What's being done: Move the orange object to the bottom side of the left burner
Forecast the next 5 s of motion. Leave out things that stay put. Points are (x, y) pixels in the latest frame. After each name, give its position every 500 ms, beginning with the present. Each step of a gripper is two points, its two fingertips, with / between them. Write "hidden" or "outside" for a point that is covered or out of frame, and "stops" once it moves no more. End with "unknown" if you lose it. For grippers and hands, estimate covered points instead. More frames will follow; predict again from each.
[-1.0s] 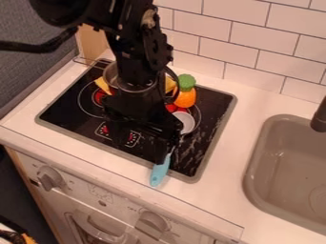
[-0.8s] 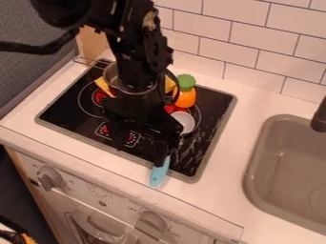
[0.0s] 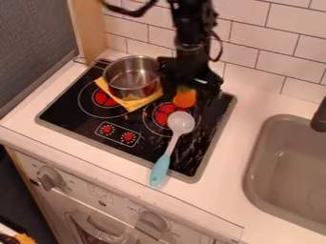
orange toy pineapple with green top: (185, 92) (191, 88) (192, 87) (189, 82) hidden (191, 79) (192, 78) (191, 79) (190, 79) (158, 78) (97, 79)
black robot gripper: (169, 97)/(202, 106) (173, 93)/(206, 102) (170, 90)/(200, 100) (173, 91)/(192, 97) (180, 89)/(195, 93) (176, 77)/(200, 85) (173, 65)/(202, 76) (175, 69)/(201, 79) (176, 73)/(200, 81) (143, 74)/(168, 81) (79, 77)/(106, 83)

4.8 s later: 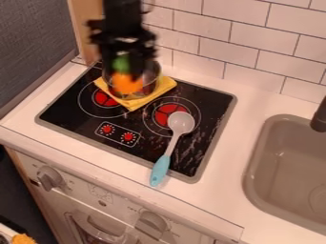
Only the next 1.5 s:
orange toy pineapple with green top: (125, 76) (67, 85) (64, 95) (61, 104)
black robot gripper: (108, 73)/(136, 80) (48, 83)/(75, 88) (38, 91)/(69, 96) (31, 97)/(64, 103)

